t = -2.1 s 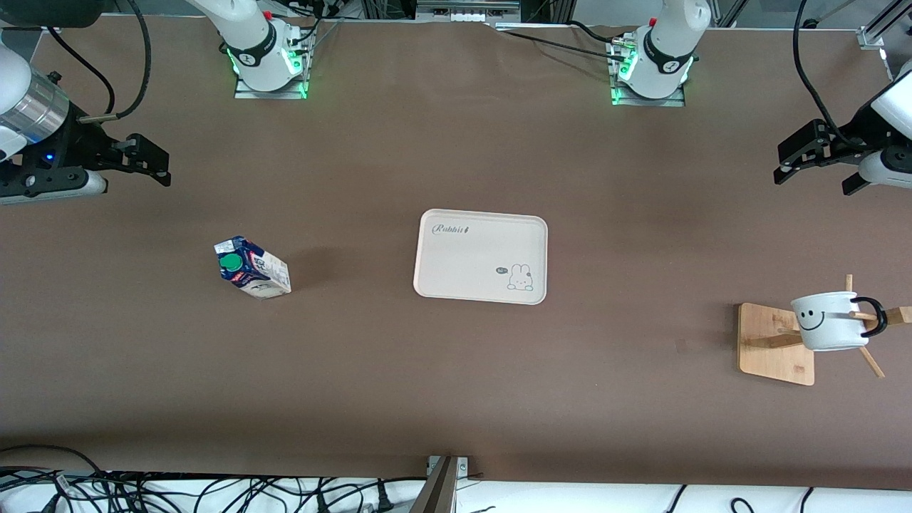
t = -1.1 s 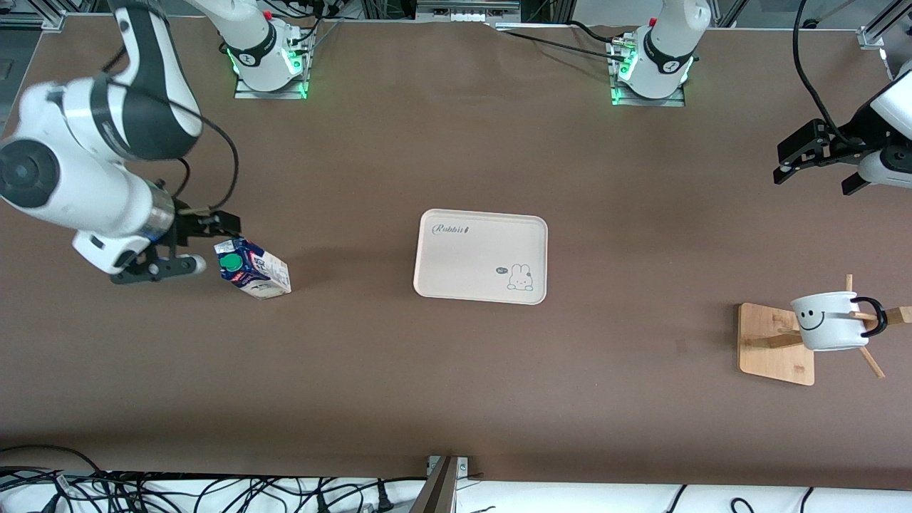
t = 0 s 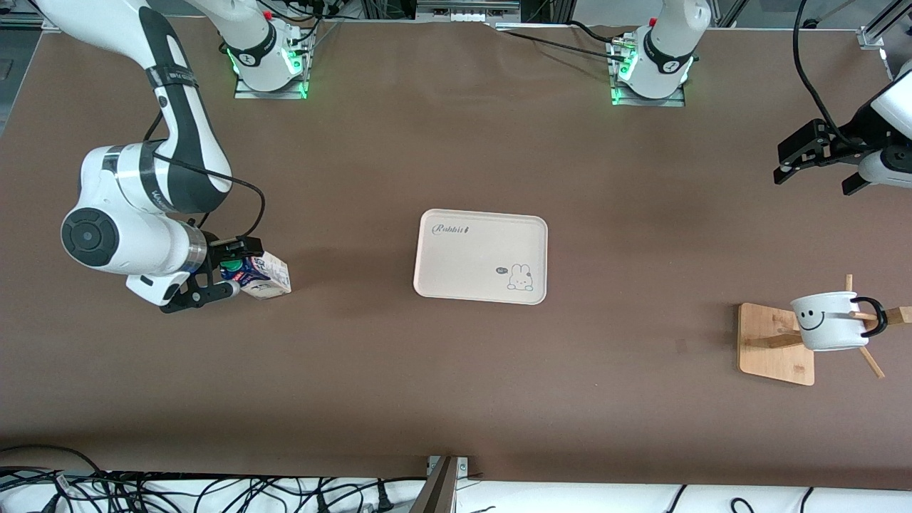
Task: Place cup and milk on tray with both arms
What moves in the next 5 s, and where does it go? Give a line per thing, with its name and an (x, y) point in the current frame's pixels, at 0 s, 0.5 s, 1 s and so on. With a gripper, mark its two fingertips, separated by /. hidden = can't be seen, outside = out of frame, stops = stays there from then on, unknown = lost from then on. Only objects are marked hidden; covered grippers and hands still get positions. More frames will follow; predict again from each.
blue and white milk carton: (254, 268) (254, 268) (256, 269) (294, 262) (364, 251) (437, 241) stops
robot's right gripper: (214, 262)/(255, 252) (220, 261)/(251, 252) (225, 260)/(247, 253) (256, 251)/(278, 247) (346, 228)/(369, 227) (419, 222)/(442, 223) (425, 227)/(448, 229) (415, 233)/(456, 235) (352, 236)/(400, 243) (246, 190)/(300, 195) (149, 145)/(203, 145)

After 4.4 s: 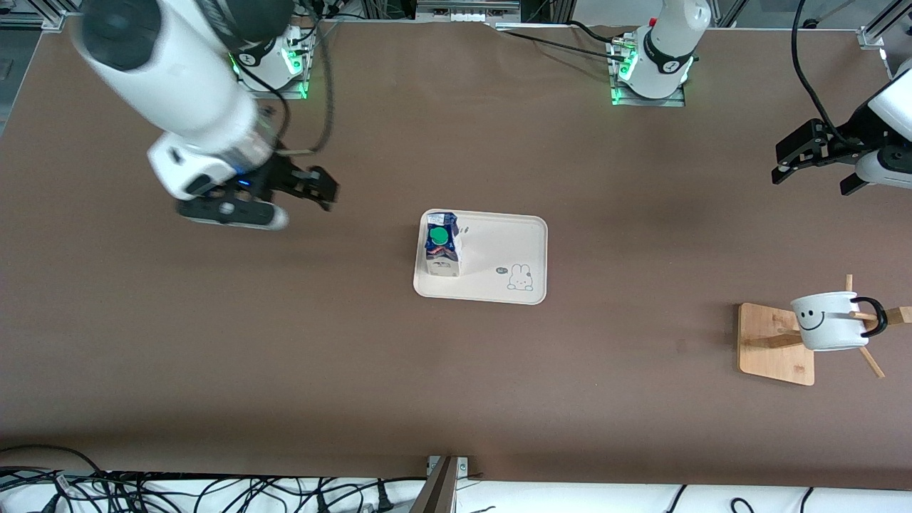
robot's left gripper: (776, 179)/(839, 190) (774, 179)/(837, 190) (774, 179)/(837, 190) (766, 180)/(828, 192) (759, 214)/(817, 224) (789, 235)/(844, 229) (773, 257)/(822, 251) (781, 268)/(823, 262) (787, 290)/(826, 283) (794, 306)/(824, 300) (801, 313)/(808, 311)
robot's right gripper: (272, 199)/(325, 205) (161, 154)/(215, 155) (119, 137)/(173, 135) (112, 150)/(167, 148) (110, 163)/(165, 162) stops

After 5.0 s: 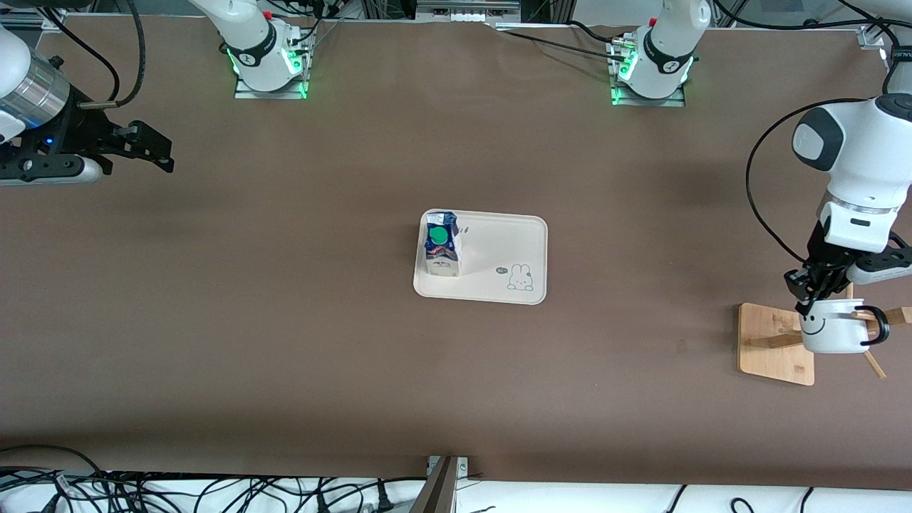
white smiley mug: (839, 326) (834, 327) (827, 327) (782, 307) (712, 275) (620, 254) hidden hidden hidden hidden hidden
robot's left gripper: (801, 313)/(808, 311) (800, 313)/(804, 313) (789, 311)/(792, 311) (748, 286)/(752, 285) (692, 247)/(696, 247) (595, 219)/(599, 220) (529, 222)/(532, 222) (496, 216)/(499, 216) (497, 218)/(500, 218) (488, 223)/(515, 221) (514, 231)/(557, 234)

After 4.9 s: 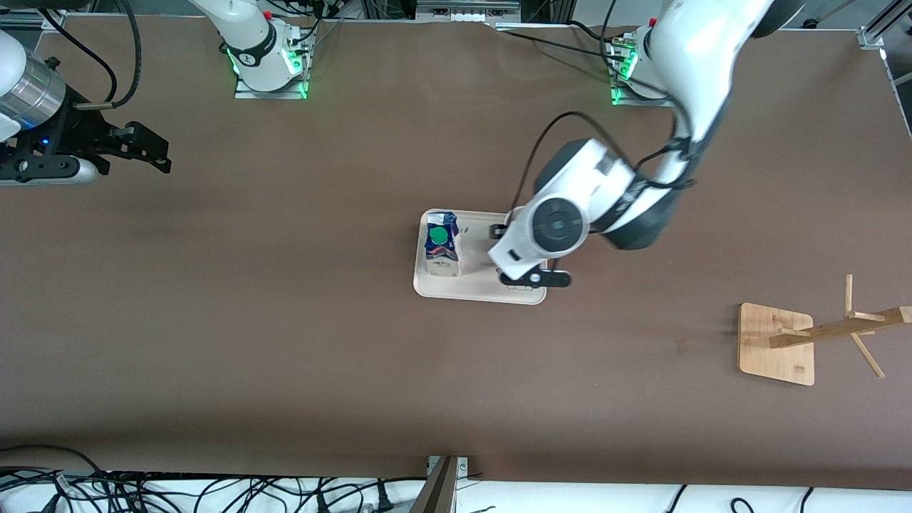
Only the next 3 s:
robot's left gripper: (502, 232)/(543, 233) (612, 231)/(663, 240) (716, 250)/(774, 254) (780, 216)/(842, 218) (768, 191)/(829, 193) (770, 194)/(830, 196) (770, 203)/(831, 205)

